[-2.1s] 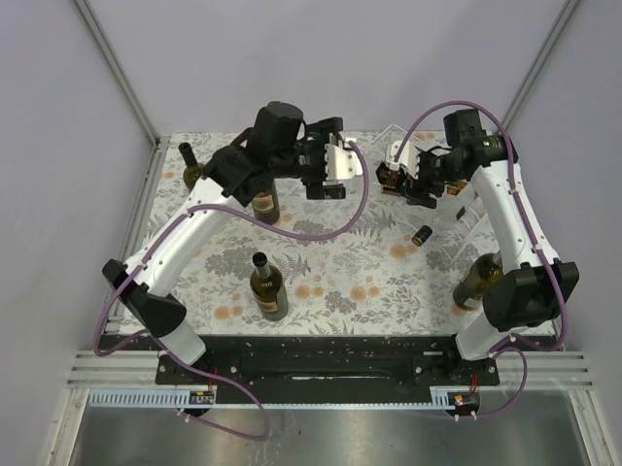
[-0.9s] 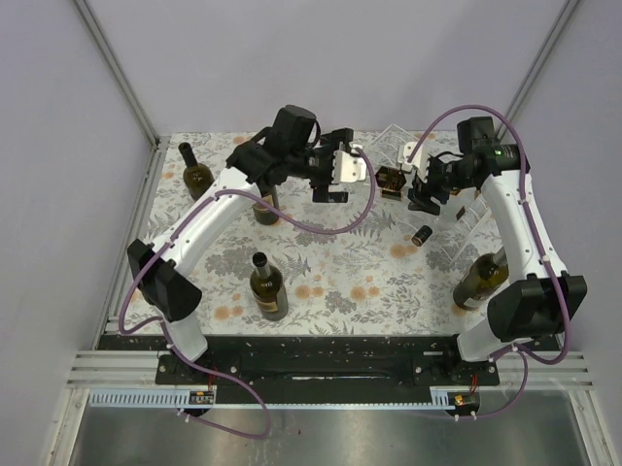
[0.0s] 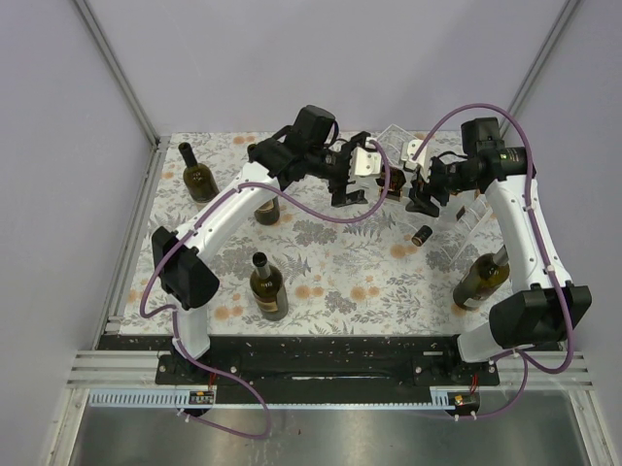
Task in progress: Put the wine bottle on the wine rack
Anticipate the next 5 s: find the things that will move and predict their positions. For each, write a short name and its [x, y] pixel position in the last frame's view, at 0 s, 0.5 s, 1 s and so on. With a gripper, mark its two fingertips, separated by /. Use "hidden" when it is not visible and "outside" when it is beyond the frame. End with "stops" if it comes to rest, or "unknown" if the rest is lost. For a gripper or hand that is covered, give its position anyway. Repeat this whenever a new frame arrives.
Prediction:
clear bottle with brown label: [386, 183] [387, 184] [386, 181] [385, 182] [385, 183] [385, 184] [385, 185] [384, 190] [379, 183] [381, 173] [394, 169]
robot's left gripper: [372, 167]/[369, 202] [373, 170]/[371, 200] [375, 166]/[375, 194] [370, 168]/[368, 198] [369, 171]/[365, 201] [369, 171]/[365, 201] [369, 171]/[365, 201] [369, 176]/[365, 205] [362, 175]/[363, 201] [360, 158]/[369, 182] [371, 166]/[386, 187]
robot's right gripper: [406, 208]/[411, 182] [407, 210]/[412, 184] [408, 206]/[414, 181] [405, 207]/[410, 181] [406, 209]/[410, 182] [406, 209]/[410, 182] [403, 210]/[408, 180] [401, 209]/[408, 176] [403, 200]/[413, 166] [409, 183]/[427, 151] [432, 158]/[468, 136]

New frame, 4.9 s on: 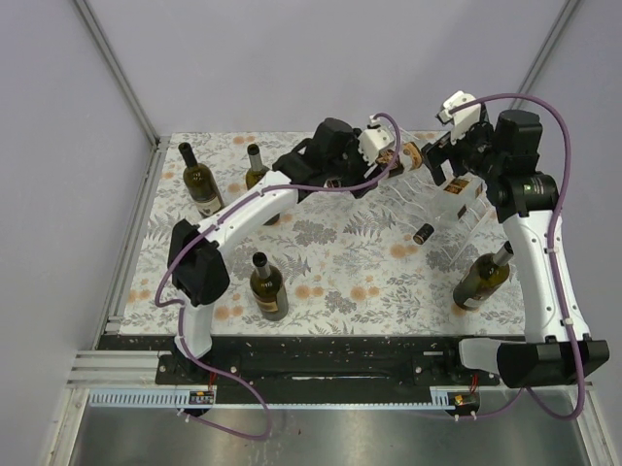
clear bottle with brown label: [384, 165] [409, 174] [418, 177] [422, 180] stops
robot's left gripper: [363, 164]/[377, 184] [389, 179]/[405, 200] [386, 171]/[404, 189] [393, 178]/[411, 197] [392, 180]/[410, 198] [394, 182]/[412, 199] [396, 183]/[414, 201] [400, 187]/[418, 205] [406, 184]/[429, 208] [399, 175]/[424, 202] [376, 172]/[401, 202]
robot's right gripper: [424, 159]/[457, 133] [454, 155]/[495, 142] [459, 155]/[501, 146] [460, 159]/[501, 151] [460, 161]/[502, 153] [461, 163]/[502, 155] stops

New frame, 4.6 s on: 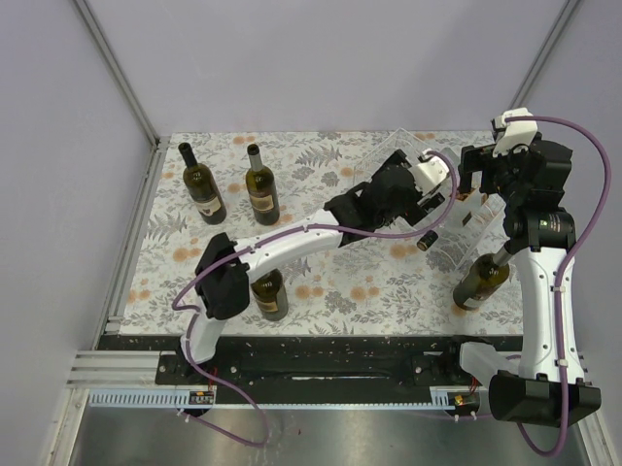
green wine bottle with tan label: [268, 289] [268, 289] [268, 289] [268, 289] [268, 289] [268, 289] [270, 287] [274, 278] [290, 256] [305, 234] [314, 218]
robot's left gripper: [398, 173]/[423, 200] [362, 167]/[388, 199] [308, 176]/[323, 217] [298, 209]/[295, 256] [275, 239]/[272, 283] [267, 250]/[264, 280] [271, 264]/[270, 278] [276, 258]/[275, 271] [287, 236]/[288, 248] [305, 184]/[309, 196] [314, 177]/[318, 188]
robot's right gripper: [461, 166]/[503, 158] [462, 169]/[503, 160] [442, 201]/[478, 182] [426, 214]/[453, 190] [419, 215]/[443, 191] [415, 216]/[438, 191] [415, 217]/[438, 193] [397, 221]/[417, 195] [369, 231]/[384, 203] [343, 238]/[350, 208] [332, 241]/[336, 210]

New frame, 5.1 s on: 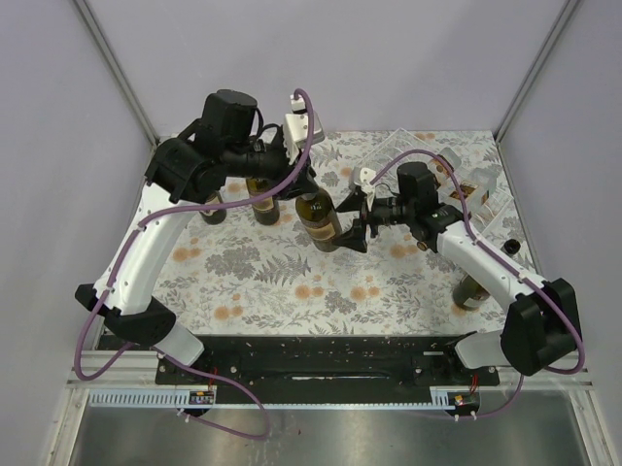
green wine bottle with tan label: [316, 216] [313, 222] [310, 228] [314, 231] [329, 226] [326, 225] [321, 228] [312, 238] [335, 247] [337, 235] [338, 223]
robot's left gripper: [316, 176]/[320, 187] [322, 174]/[326, 185] [325, 181]/[328, 192] [335, 185]/[338, 196] [343, 182]/[346, 194] [337, 179]/[339, 191] [335, 180]/[338, 192] [324, 165]/[333, 198] [312, 171]/[322, 205] [297, 198]/[308, 234] [289, 218]/[304, 249]
robot's right gripper: [332, 242]/[336, 211] [328, 243]/[330, 211] [325, 247]/[326, 217] [321, 254]/[320, 225] [317, 259]/[314, 230] [319, 262]/[315, 233] [324, 262]/[319, 235] [336, 259]/[334, 234] [338, 248]/[338, 224] [337, 241]/[341, 217] [337, 226]/[344, 203]

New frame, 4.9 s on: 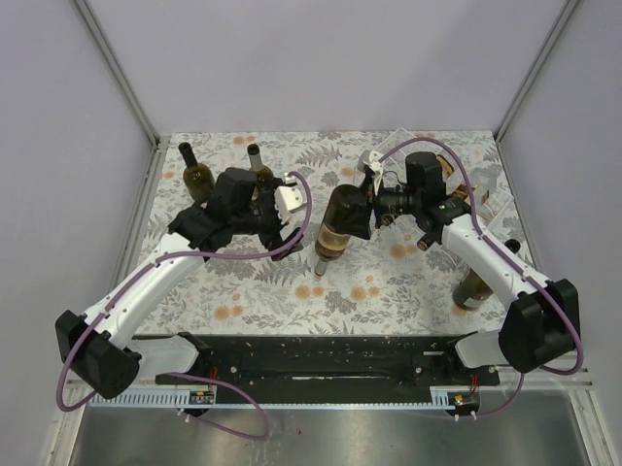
green wine bottle with tan label: [338, 225] [339, 217] [339, 209] [340, 207] [341, 205] [344, 204] [346, 204] [342, 202] [336, 194] [333, 191] [332, 187]
robot's left gripper: [290, 214]/[303, 247] [292, 219]/[305, 249] [303, 228]/[312, 257] [313, 228]/[320, 257] [322, 232]/[328, 260] [333, 248]/[334, 256] [329, 246]/[330, 255] [310, 235]/[312, 244] [302, 223]/[304, 232] [295, 219]/[298, 229] [290, 207]/[293, 217]
robot's right gripper: [336, 228]/[343, 205] [337, 219]/[345, 196] [338, 212]/[345, 187] [339, 211]/[346, 187] [340, 208]/[346, 183] [342, 207]/[348, 183] [345, 209]/[351, 184] [348, 213]/[353, 187] [352, 211]/[363, 180] [356, 217]/[367, 186] [360, 223]/[372, 192]

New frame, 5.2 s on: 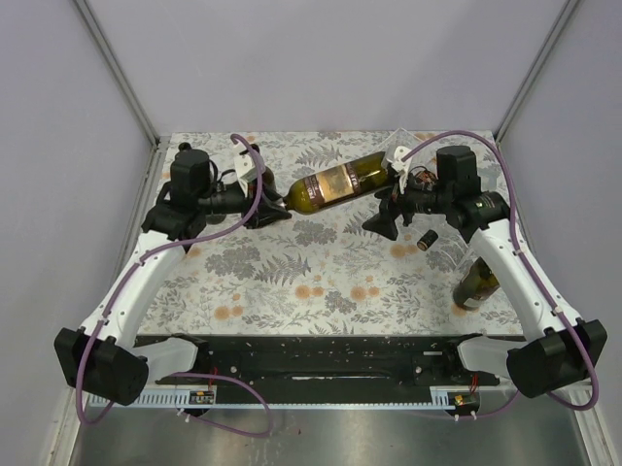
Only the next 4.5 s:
green wine bottle with tan label: [331, 185] [300, 226] [269, 266] [258, 248] [253, 240] [255, 244] [256, 245] [258, 254] [271, 260] [285, 253]
robot's left gripper: [288, 203]/[292, 212] [279, 186]/[284, 193] [280, 193]/[280, 193] [257, 225]/[272, 250] [231, 231]/[247, 259] [234, 234]/[246, 261] [237, 242]/[248, 269] [239, 248]/[247, 271] [256, 253]/[261, 281] [262, 244]/[265, 273]
robot's right gripper: [362, 226]/[373, 197] [360, 238]/[367, 205] [360, 240]/[367, 207] [356, 246]/[364, 215] [357, 252]/[364, 222] [358, 258]/[365, 229] [358, 260]/[365, 231] [358, 262]/[365, 233] [344, 248]/[349, 216] [339, 257]/[340, 224]

